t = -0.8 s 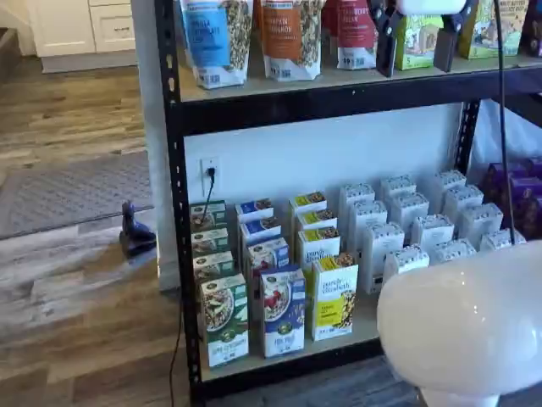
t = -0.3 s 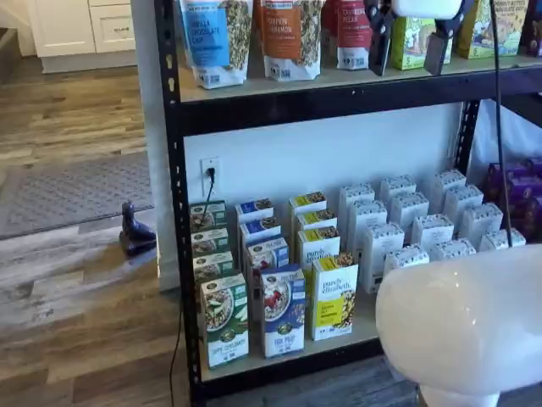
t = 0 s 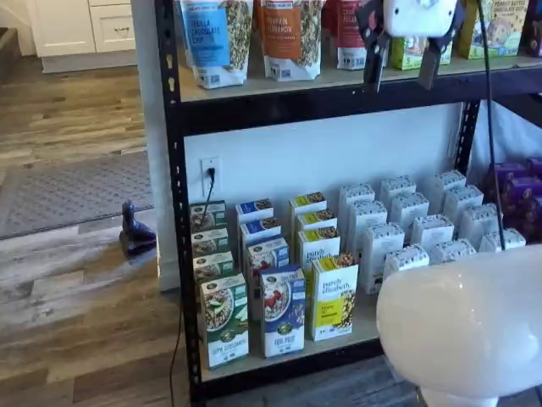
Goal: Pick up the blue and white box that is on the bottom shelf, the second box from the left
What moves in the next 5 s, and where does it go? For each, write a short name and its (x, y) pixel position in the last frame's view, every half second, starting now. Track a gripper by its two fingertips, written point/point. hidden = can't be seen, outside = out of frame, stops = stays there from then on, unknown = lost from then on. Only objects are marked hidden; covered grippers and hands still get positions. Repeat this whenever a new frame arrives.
robot gripper: (371, 93)/(425, 89) (360, 123)/(412, 117) (345, 149)/(396, 143) (336, 172)/(386, 166) (327, 196)/(375, 189) (318, 219)/(364, 211) (313, 249)/(358, 242) (308, 278)/(351, 271) (299, 295)/(340, 288) (293, 304)/(332, 297) (282, 300)/(320, 293)

